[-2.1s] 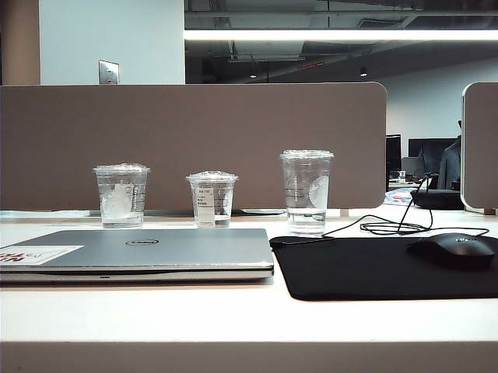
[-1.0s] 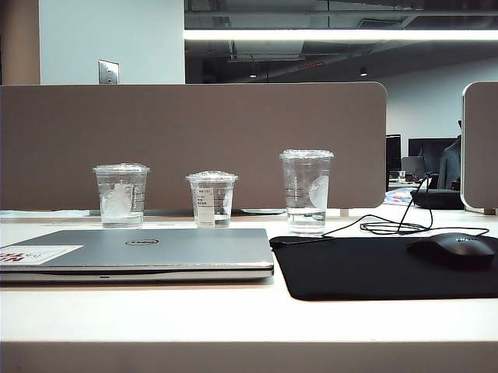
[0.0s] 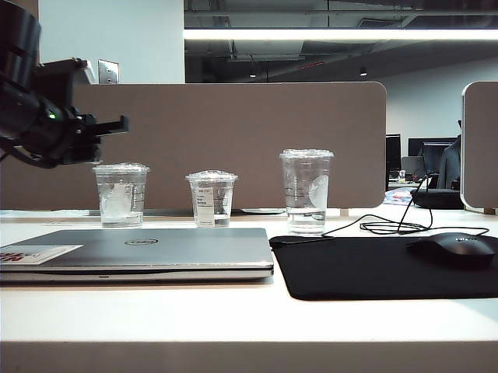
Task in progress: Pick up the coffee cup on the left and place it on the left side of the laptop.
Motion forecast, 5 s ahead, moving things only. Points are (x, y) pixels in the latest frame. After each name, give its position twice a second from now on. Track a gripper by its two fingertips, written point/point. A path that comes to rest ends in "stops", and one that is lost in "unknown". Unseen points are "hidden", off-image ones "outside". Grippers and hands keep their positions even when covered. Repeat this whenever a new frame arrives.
medium clear plastic lidded cup: (121, 195) (121, 195) (124, 195) (128, 195) (130, 195) (131, 189) (113, 162) (64, 131) (4, 160) (2, 186) (2, 202)
robot's left gripper: (93, 155)/(96, 155) (89, 188)/(139, 178) (97, 198)/(146, 191) (104, 201)/(150, 196) (111, 203)/(155, 197) (122, 204)/(145, 201) (117, 166)/(140, 164) (48, 130)/(76, 128) outside/(15, 165) outside/(7, 192) outside/(8, 212)

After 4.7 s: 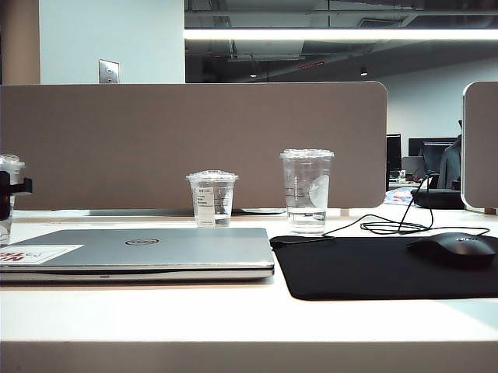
robot's left gripper: outside/(7, 207) outside/(10, 212) outside/(22, 207) outside outside outside outside outside outside outside outside
robot's right gripper: outside outside stops

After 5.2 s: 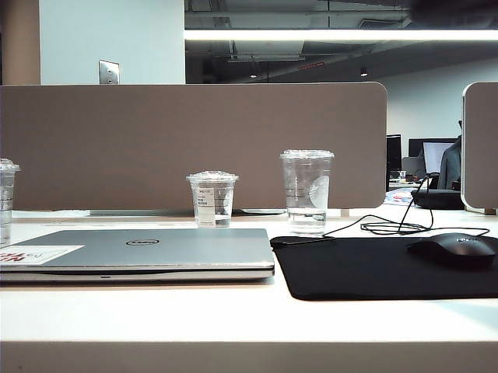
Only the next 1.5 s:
robot's right gripper: (436, 15)/(436, 15) outside outside outside

